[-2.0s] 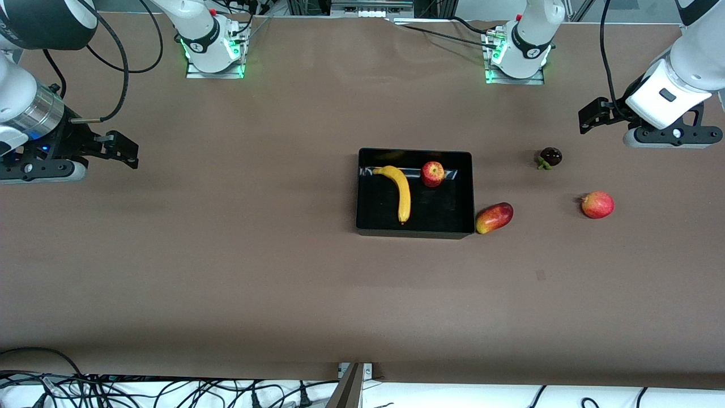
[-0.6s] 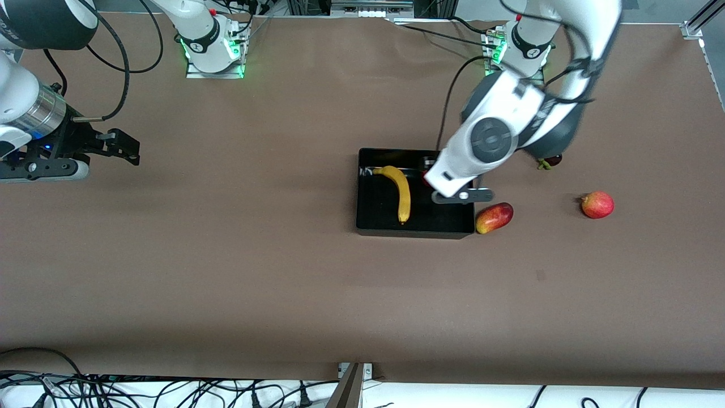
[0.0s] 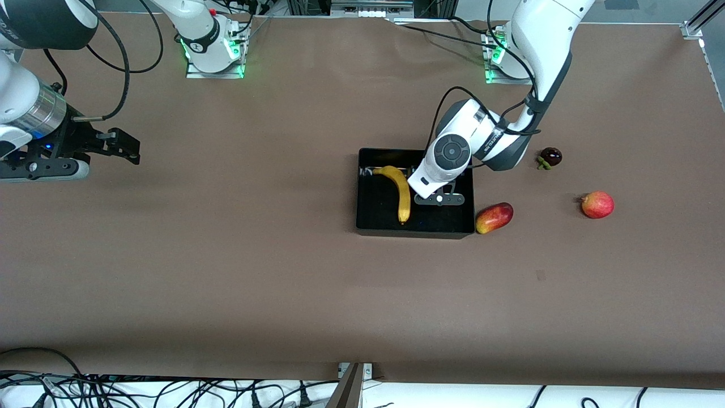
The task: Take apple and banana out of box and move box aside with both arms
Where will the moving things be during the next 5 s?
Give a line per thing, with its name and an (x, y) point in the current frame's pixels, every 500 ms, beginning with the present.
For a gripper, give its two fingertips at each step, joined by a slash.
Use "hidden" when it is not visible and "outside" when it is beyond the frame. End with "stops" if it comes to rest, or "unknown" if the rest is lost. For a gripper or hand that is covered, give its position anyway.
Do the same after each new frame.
yellow banana: (400, 190) (400, 190) (400, 190) (400, 190) (400, 190) (400, 190) (400, 190) (400, 190) (396, 189) (392, 188) (424, 184)
robot's left gripper: (418, 176)/(448, 176) (421, 177)/(443, 178) (436, 173)/(459, 173) (509, 173)/(533, 176) (502, 175)/(522, 179) (506, 174)/(535, 179) (474, 174)/(508, 180) (392, 184)/(423, 185) (378, 189)/(406, 190) (390, 189)/(400, 189) (423, 184)/(435, 185)

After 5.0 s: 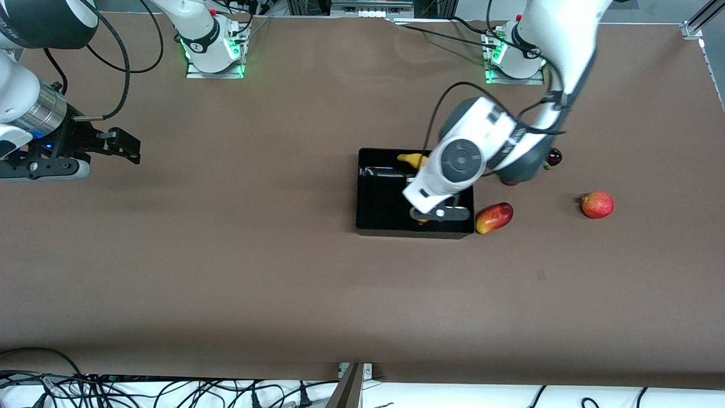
yellow banana: (424, 184) (523, 194) (560, 212) (555, 215) (548, 217) stops
black box: (415, 193) (415, 193) (415, 193) (415, 193) (415, 193) (415, 193) (415, 193) (415, 193) (415, 193) (415, 193) (395, 196)
robot's left gripper: (423, 184)/(435, 185) (521, 196)/(534, 199) (559, 214)/(570, 218) (544, 217)/(562, 224) (563, 208)/(598, 222) (591, 182)/(634, 195) (605, 164)/(652, 163) (605, 155)/(652, 159) (598, 155)/(645, 159) stops
robot's right gripper: (92, 162)/(138, 160) (92, 161)/(138, 160) (92, 161)/(138, 160) (92, 161)/(138, 160) (92, 161)/(138, 160) (96, 161)/(142, 159) (166, 150)/(209, 146) (270, 170)/(307, 166) (333, 177)/(364, 177) (349, 181)/(369, 181) (356, 188)/(357, 188)

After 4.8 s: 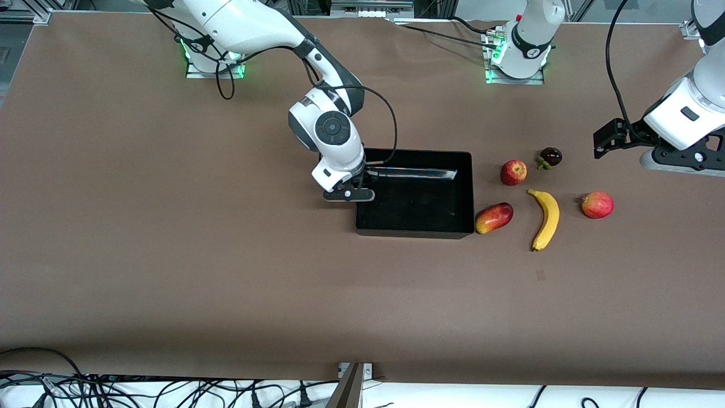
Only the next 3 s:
black box: (415, 193) (366, 201) (292, 208) (220, 209) stops
robot's right gripper: (355, 185)/(361, 185) (339, 195)/(340, 195) (215, 210)/(217, 210) (156, 210)/(158, 210) (164, 202)/(167, 202) (139, 199)/(166, 196) (100, 150)/(141, 144)

